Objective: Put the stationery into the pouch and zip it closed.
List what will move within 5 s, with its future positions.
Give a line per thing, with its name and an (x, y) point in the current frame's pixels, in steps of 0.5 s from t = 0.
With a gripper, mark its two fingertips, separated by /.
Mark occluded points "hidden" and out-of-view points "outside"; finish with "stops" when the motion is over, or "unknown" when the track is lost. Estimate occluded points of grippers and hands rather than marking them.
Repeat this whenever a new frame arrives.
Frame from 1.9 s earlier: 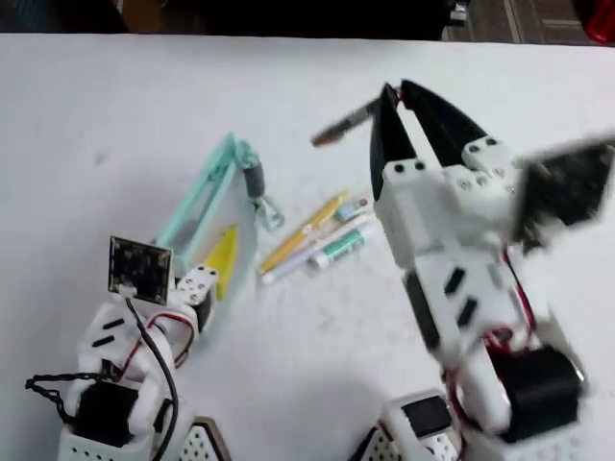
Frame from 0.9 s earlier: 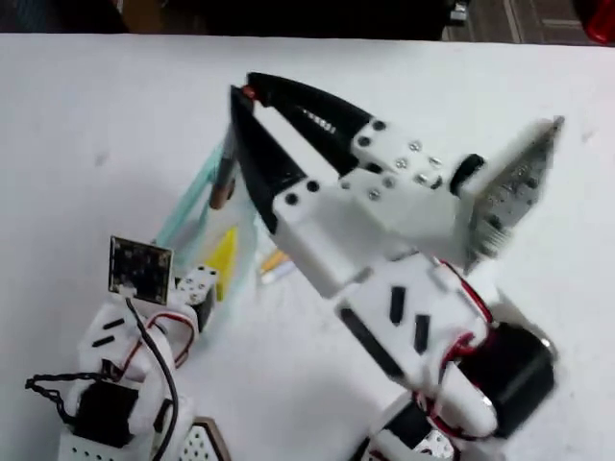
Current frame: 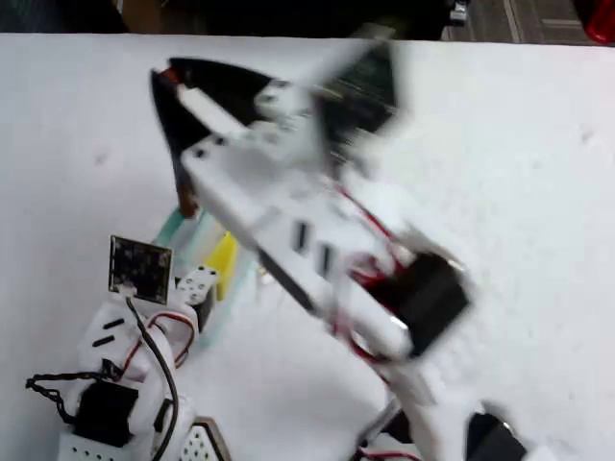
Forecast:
yellow mechanical pencil: (305, 231) (305, 231) (305, 231) (305, 231) (305, 231) (305, 231) (303, 233) (303, 237) (318, 194) (306, 123) (249, 127)
right gripper: (152, 70)/(169, 60) (186, 104)/(243, 75) (225, 139)/(287, 107) (266, 174)/(313, 150) (307, 209)/(338, 192) (319, 214)/(344, 206) (313, 213)/(332, 209) (311, 211)/(324, 210) (323, 157)/(335, 157) (316, 85)/(335, 84) (251, 89)/(272, 85)

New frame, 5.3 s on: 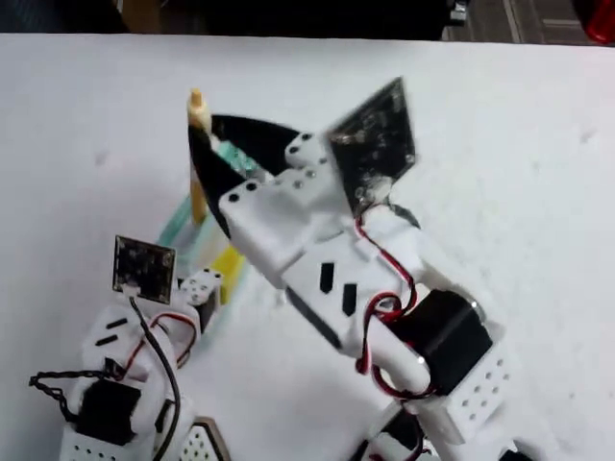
white and lavender pen: (326, 255) (326, 255) (326, 255) (326, 255) (326, 255) (326, 255) (326, 255) (326, 255) (330, 263) (333, 232) (341, 186)
green and white glue stick: hidden hidden (350, 253) hidden hidden hidden (353, 258) (358, 256) (371, 260) stops
right gripper: (188, 122)/(210, 115) (199, 136)/(250, 106) (260, 138)/(325, 109) (299, 176)/(347, 160) (310, 210)/(348, 197) (325, 224)/(360, 214) (337, 235)/(369, 228) (339, 234)/(368, 232) (346, 224)/(359, 225) (344, 193)/(359, 194) (349, 143)/(368, 143)

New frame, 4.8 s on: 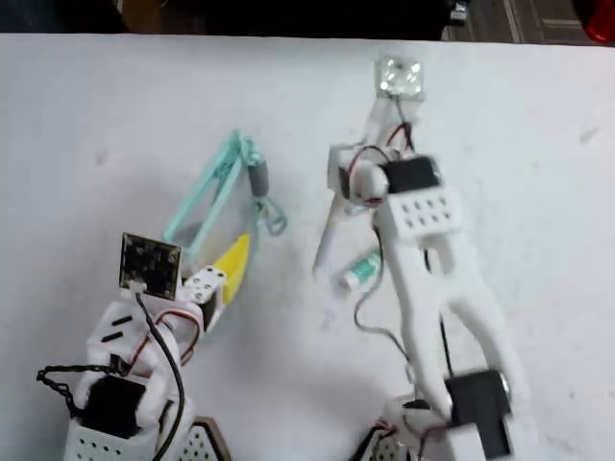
translucent teal zipper pouch: (214, 231) (226, 235) stops
white and lavender pen: (334, 213) (350, 145) (302, 142) (219, 147) (220, 146) (242, 145) hidden hidden hidden hidden hidden
left gripper: (237, 228)/(249, 232) (252, 233)/(263, 239) (252, 233)/(263, 239) (252, 233)/(263, 239) (252, 233)/(263, 239) (252, 233)/(263, 239) (254, 234)/(265, 240) (257, 235)/(268, 242) stops
right gripper: (343, 174)/(358, 175) (357, 97)/(381, 95) (309, 103)/(342, 91) (209, 115)/(240, 96) (213, 116)/(244, 98) (242, 115)/(274, 99) (268, 110)/(309, 95) (291, 104)/(346, 86) (322, 111)/(382, 97) (370, 166)/(407, 175) (370, 187)/(398, 203)

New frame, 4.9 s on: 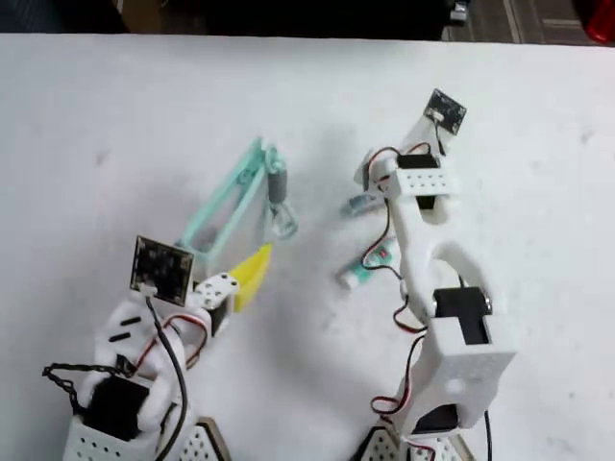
light blue eraser: (368, 201) (368, 201) (371, 200) (373, 200) (373, 200) hidden hidden hidden (217, 161) (214, 174) (234, 174)
right gripper: (371, 187)/(400, 203) (367, 187)/(391, 205) (370, 189)/(388, 203) (371, 189)/(387, 202) (371, 179)/(387, 190) (370, 154)/(390, 161) (319, 152)/(340, 151) (254, 156)/(278, 146) (200, 159)/(225, 143) (197, 168)/(220, 152) (214, 195)/(255, 161)

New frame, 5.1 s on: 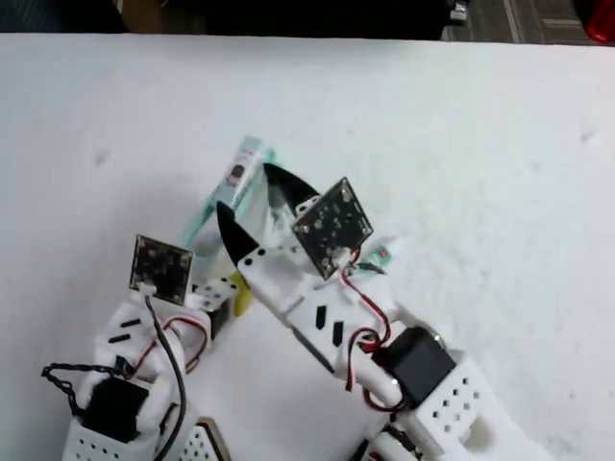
translucent teal zipper pouch: (226, 237) (226, 237) (226, 237) (226, 237) (233, 246) (206, 237) (209, 237) (211, 237) (210, 236) (210, 234) (215, 237)
light blue eraser: (238, 173) (232, 185) (225, 197) hidden hidden hidden hidden hidden hidden hidden hidden
green and white glue stick: (371, 263) hidden hidden hidden (371, 263) (371, 263) (371, 263) (372, 263) (381, 249) (367, 204) (324, 152)
left gripper: (258, 240)/(268, 249) (259, 240)/(270, 248) (260, 240)/(272, 248) (260, 240)/(272, 248) (258, 248)/(269, 255) (222, 225)/(233, 230) (236, 230)/(246, 236) (238, 230)/(249, 236) (238, 229)/(248, 234) (239, 229)/(250, 234) (245, 234)/(257, 240)
right gripper: (218, 201)/(264, 163) (228, 171)/(257, 147) (238, 140)/(249, 130) (246, 143)/(256, 135) (326, 151)/(353, 148) (371, 201)/(406, 201) (376, 236)/(408, 242) (377, 244)/(405, 256) (381, 231)/(403, 243) (361, 182)/(387, 186) (311, 120)/(350, 112)

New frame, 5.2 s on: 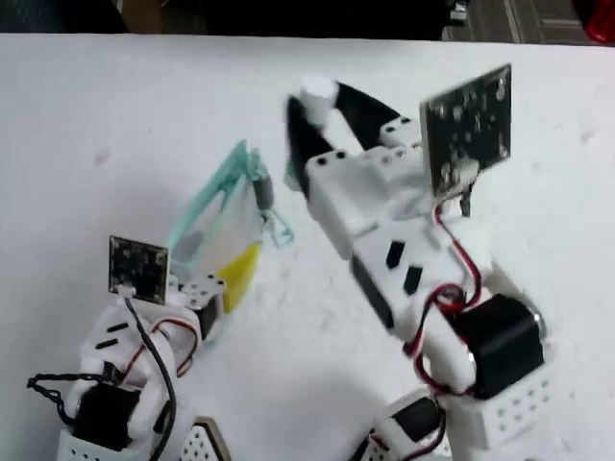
translucent teal zipper pouch: (217, 238) (217, 238) (217, 238) (217, 238) (218, 238) (217, 237) (216, 235) (221, 223) (222, 218) (223, 234) (226, 235)
green and white glue stick: (307, 132) (214, 156) (200, 182) (204, 201) hidden hidden hidden hidden hidden hidden hidden
left gripper: (248, 236)/(259, 242) (248, 236)/(259, 242) (248, 237)/(259, 243) (247, 238)/(258, 244) (249, 237)/(261, 243) (243, 236)/(254, 241) (230, 234)/(240, 239) (228, 233)/(238, 237) (229, 234)/(239, 239) (233, 238)/(243, 244) (233, 237)/(243, 242)
right gripper: (291, 95)/(335, 82) (184, 141)/(225, 113) (174, 168)/(207, 145) (199, 179)/(241, 149) (241, 177)/(291, 143) (255, 189)/(287, 169) (243, 176)/(261, 162) (226, 150)/(239, 136) (197, 134)/(227, 98) (211, 129)/(270, 84) (241, 117)/(305, 92)

